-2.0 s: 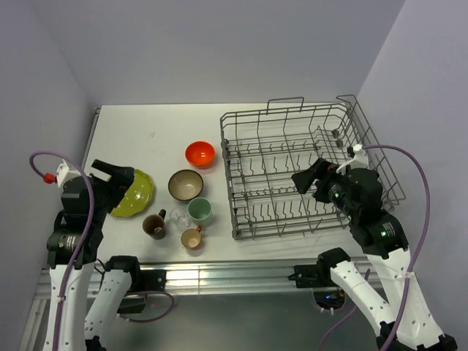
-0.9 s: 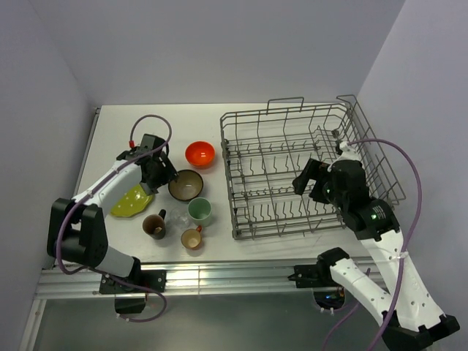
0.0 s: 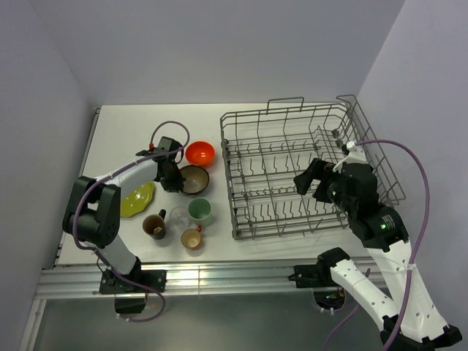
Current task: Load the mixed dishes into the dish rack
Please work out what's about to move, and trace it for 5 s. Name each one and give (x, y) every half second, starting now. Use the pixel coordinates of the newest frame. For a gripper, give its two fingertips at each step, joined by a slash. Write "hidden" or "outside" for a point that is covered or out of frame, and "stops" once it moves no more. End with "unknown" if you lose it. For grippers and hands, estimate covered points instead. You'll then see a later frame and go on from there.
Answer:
blue bowl with tan interior: (192, 180) (184, 180) (185, 186) (193, 196) (206, 207) (206, 209) (204, 207) (211, 206) (230, 187) (252, 151) (250, 132)
robot's left gripper: (180, 190)/(180, 190) (171, 193)/(172, 193) (163, 188)/(165, 187) (181, 199)/(182, 198) (191, 214)/(193, 213) (190, 211)/(192, 211) (188, 209)/(191, 209) (194, 206)/(197, 207) (193, 199)/(216, 198) (183, 189)/(207, 185) (190, 188)/(213, 184)
robot's right gripper: (295, 178)/(320, 183) (292, 177)/(316, 182) (262, 185)/(288, 181) (218, 200)/(239, 177) (202, 241)/(209, 212) (204, 234)/(208, 219) (203, 228)/(204, 223) (206, 226)/(206, 224) (214, 212)/(215, 210) (239, 162)/(241, 161) (242, 138)/(244, 138)

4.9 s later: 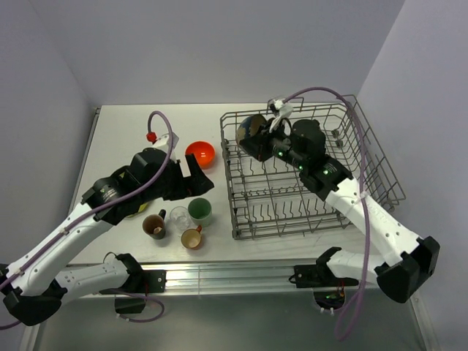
blue bowl with tan interior: (251, 131) (245, 136) (244, 143) (247, 149) (250, 152) (253, 160) stops
robot's left gripper: (189, 188)/(212, 184) (191, 188)/(214, 183) (191, 188)/(215, 184) (193, 187)/(217, 182) (195, 186)/(218, 181) (198, 188)/(222, 183) (189, 175)/(212, 165) (187, 170)/(209, 159) (184, 169)/(205, 158) (192, 164)/(198, 160) (181, 162)/(181, 162)
robot's right gripper: (241, 140)/(243, 140) (244, 133)/(245, 134) (246, 138)/(246, 138) (249, 140)/(249, 141) (255, 141)/(255, 142) (263, 143)/(261, 152) (254, 139)/(261, 146) (253, 152)/(263, 158) (258, 147)/(271, 152) (271, 138)/(286, 139) (241, 166)/(256, 158)

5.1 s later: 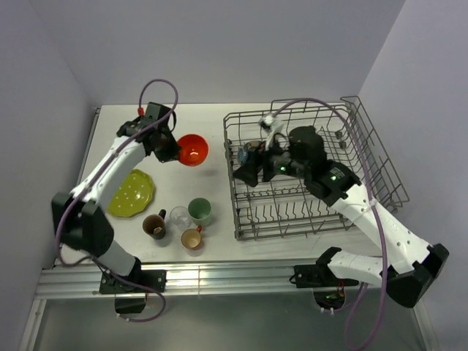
orange bowl: (192, 150) (190, 181) (193, 188) hidden (210, 185) (228, 165) (260, 137) (278, 146) (281, 148) (289, 151) (287, 156)
robot's left gripper: (179, 158)/(179, 158) (174, 187)/(174, 187) (180, 194)/(180, 194) (184, 194)/(184, 194) (178, 192)/(191, 189) (152, 178)/(177, 166) (158, 161)/(181, 147) (172, 163)/(193, 151) (176, 165)/(197, 154) (177, 167)/(198, 156) (178, 174)/(200, 163)
robot's right gripper: (233, 173)/(247, 162) (214, 185)/(223, 166) (195, 216)/(201, 198) (192, 214)/(197, 196) (195, 207)/(196, 205) (206, 186)/(208, 184) (250, 143)/(252, 142) (276, 137)/(276, 138) (282, 137)/(281, 138) (288, 140)/(288, 141) (288, 141)/(286, 146)

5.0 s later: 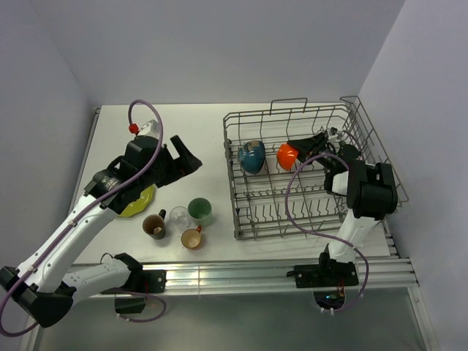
orange bowl: (287, 156) (286, 148) (285, 139) (278, 138) (282, 137) (286, 130) (282, 129) stops
robot's left gripper: (178, 173)/(200, 162) (179, 185)/(201, 176) (180, 185)/(202, 175) (183, 184)/(205, 176) (185, 185)/(207, 178) (185, 185)/(207, 178) (186, 185)/(208, 178) (187, 185)/(208, 178) stops
robot's right gripper: (288, 141)/(287, 145) (285, 140)/(286, 140) (284, 136)/(284, 136) (281, 130)/(280, 131) (286, 130)/(286, 131) (288, 129)/(288, 130) (284, 146)/(284, 146) (275, 137)/(280, 140) (260, 117)/(272, 120) (264, 132)/(276, 133) (265, 128)/(274, 128)

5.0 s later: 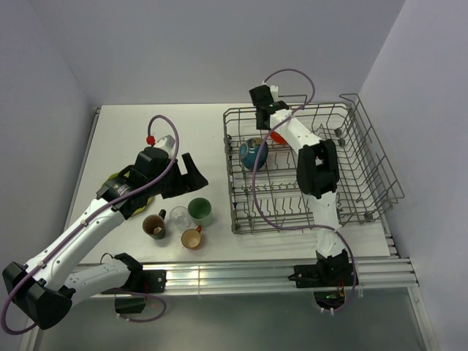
orange bowl: (282, 131) (282, 129) (286, 129) (287, 131) (278, 140) (278, 143) (279, 147) (281, 150) (279, 154) (278, 159) (277, 161)
robot's left gripper: (185, 188)/(207, 182) (185, 188)/(207, 182) (185, 188)/(206, 182) (185, 189)/(206, 183) (186, 189)/(207, 183) (186, 190)/(207, 183) (186, 190)/(207, 183) (186, 190)/(207, 183) (186, 190)/(207, 183) (175, 204)/(197, 197) (178, 213)/(196, 208)
robot's right gripper: (265, 127)/(274, 127) (272, 129)/(272, 129) (275, 124)/(275, 124) (278, 126)/(278, 127) (277, 133)/(277, 133) (283, 134)/(283, 134) (283, 137)/(283, 137) (284, 138)/(282, 143) (282, 142)/(286, 152) (283, 138)/(289, 147) (276, 128)/(284, 135)

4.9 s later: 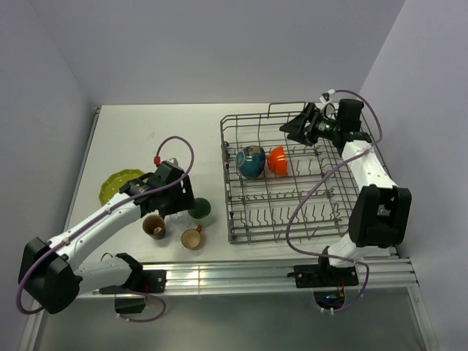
pale green cup: (200, 211) (200, 211) (200, 211) (206, 206) (206, 174) (228, 180) (234, 179) (240, 178) (241, 177) stops
robot's left gripper: (177, 211)/(195, 206) (181, 209)/(198, 205) (185, 206)/(198, 203) (194, 205)/(194, 205) (191, 174)/(191, 174) (209, 176)/(209, 176) (218, 174)/(218, 174) (221, 171)/(221, 171) (223, 171)/(223, 171) (224, 170)/(224, 170) (179, 165)/(193, 157)
robot's right gripper: (280, 128)/(287, 136) (266, 133)/(276, 136) (268, 136)/(279, 139) (267, 142)/(278, 143) (264, 151)/(273, 151) (263, 163)/(263, 162) (263, 170)/(260, 167) (265, 184)/(256, 177) (258, 183)/(249, 176) (250, 178)/(244, 172) (252, 179)/(254, 172)

